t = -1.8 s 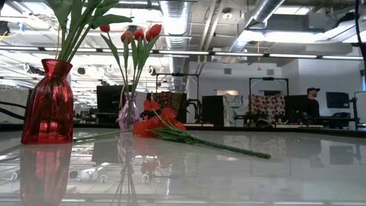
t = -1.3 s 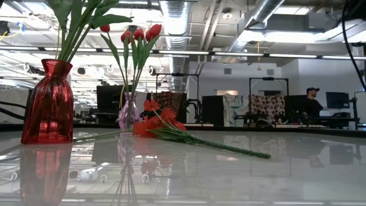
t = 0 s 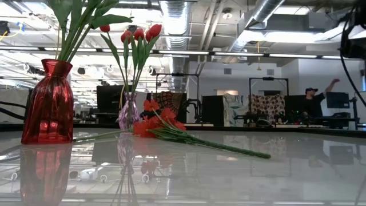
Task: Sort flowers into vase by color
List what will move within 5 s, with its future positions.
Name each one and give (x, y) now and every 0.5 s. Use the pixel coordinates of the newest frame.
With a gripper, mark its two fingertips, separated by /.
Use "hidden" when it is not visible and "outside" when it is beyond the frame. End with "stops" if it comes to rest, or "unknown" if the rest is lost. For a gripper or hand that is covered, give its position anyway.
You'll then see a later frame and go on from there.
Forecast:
red glass vase: (50, 104) (50, 104) (50, 104) (50, 104) (50, 104) (46, 104) (41, 103) (36, 103) stops
robot's left gripper: outside outside outside outside (103, 10)/outside (90, 27)/(98, 14) (81, 55)/(94, 46) (107, 51)/(119, 39) (99, 64)/(112, 56) (107, 91)/(121, 85) (114, 119)/(129, 118)
robot's right gripper: outside/(357, 3) outside outside outside/(297, 5) (252, 15)/(261, 31) (223, 38)/(232, 52) (211, 35)/(219, 49) (212, 36)/(220, 49) (213, 37)/(220, 50) (215, 38)/(222, 51) (217, 40)/(224, 53)

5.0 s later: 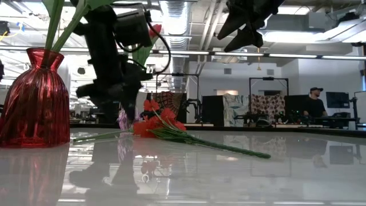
single green-stemmed tulip: (117, 133) (117, 133) (119, 132) (125, 125) hidden hidden hidden hidden (47, 9) (48, 11) (50, 16)
robot's left gripper: (114, 119)/(129, 118) (118, 129)/(133, 129) (120, 133)/(127, 133) (133, 124)/(133, 124) (159, 31)/(159, 31) outside outside outside outside outside outside
robot's right gripper: (217, 40)/(224, 53) (219, 42)/(226, 54) (219, 42)/(226, 54) (220, 43)/(228, 55) (221, 44)/(229, 56) (220, 42)/(230, 55) (219, 32)/(228, 48) (220, 26)/(230, 43) stops

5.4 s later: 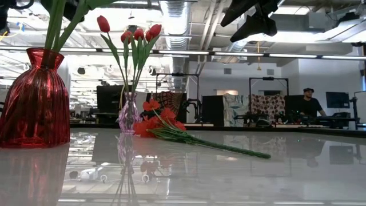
red glass vase: (36, 103) (35, 103) (38, 103) (44, 103) (50, 103) (57, 103) (62, 104) (76, 105) (88, 106) (93, 106) (86, 106)
single green-stemmed tulip: (51, 20) (51, 28) (52, 33) (54, 36) (58, 38) (65, 39) (68, 40) (77, 44) (86, 48) (89, 50) (83, 48)
robot's right gripper: (220, 27)/(230, 42) (220, 27)/(230, 42) (220, 27)/(230, 42) (220, 27)/(230, 42) (216, 39)/(227, 54) (216, 42)/(226, 56) (215, 39)/(224, 53) (214, 38)/(224, 53) (215, 38)/(224, 53) (214, 34)/(222, 50) (212, 30)/(219, 47)

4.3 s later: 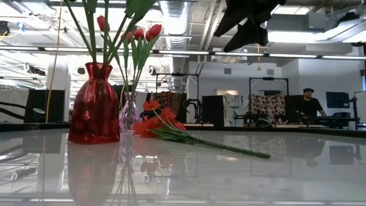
red glass vase: (95, 106) (89, 106) (82, 105) (76, 105) stops
single green-stemmed tulip: (91, 50) (86, 49) (80, 47) (75, 46) stops
robot's right gripper: (215, 37)/(223, 52) (212, 30)/(219, 47) (212, 30)/(219, 47) (212, 30)/(219, 47) (203, 42)/(209, 56) (152, 43)/(154, 59) (133, 34)/(136, 50) (134, 37)/(137, 53) (135, 38)/(138, 55) (155, 65)/(161, 80) (196, 95)/(208, 106)

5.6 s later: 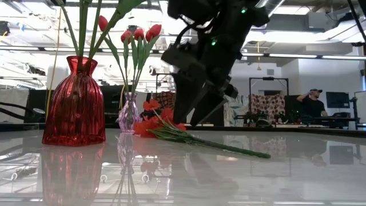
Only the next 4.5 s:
red poppy bunch: (177, 132) (177, 134) (176, 84) (221, 37) (286, 7) (309, 3) (320, 2) (310, 1) hidden hidden
robot's left gripper: outside outside outside outside (71, 10)/(71, 10) (72, 12)/(72, 12) (74, 23)/(74, 23) stops
robot's right gripper: (177, 124)/(194, 126) (179, 144)/(195, 142) (194, 103)/(195, 103) (226, 44)/(227, 45) outside outside outside outside outside outside

